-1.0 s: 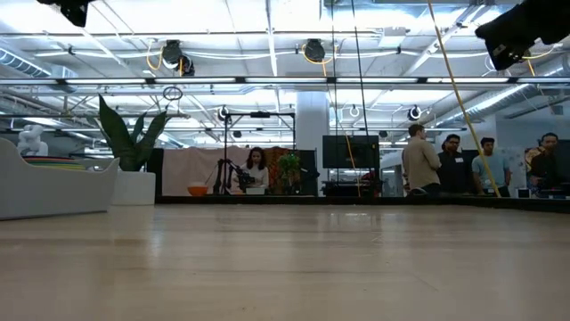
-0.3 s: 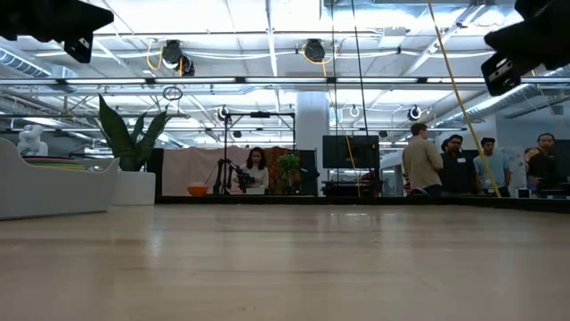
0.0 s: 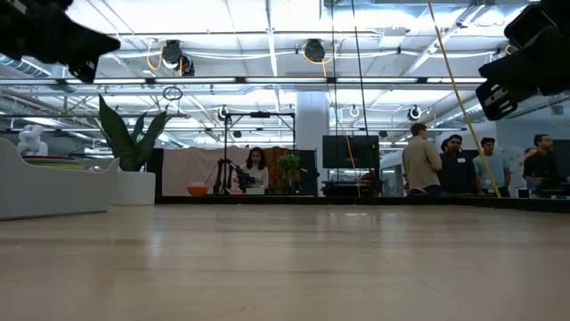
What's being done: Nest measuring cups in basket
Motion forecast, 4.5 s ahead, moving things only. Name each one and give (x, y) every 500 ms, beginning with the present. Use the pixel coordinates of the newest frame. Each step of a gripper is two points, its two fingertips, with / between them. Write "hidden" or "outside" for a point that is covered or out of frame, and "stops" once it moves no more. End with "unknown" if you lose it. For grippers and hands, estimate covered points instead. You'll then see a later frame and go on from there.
robot's left gripper: (120, 43)/(120, 43) (132, 73)/(132, 73) (140, 79)/(140, 79) (149, 96)/(149, 96) stops
robot's right gripper: (487, 69)/(487, 69) (475, 76)/(475, 76) (468, 91)/(468, 91) (459, 115)/(459, 115) (449, 97)/(449, 97) (446, 74)/(446, 74) stops

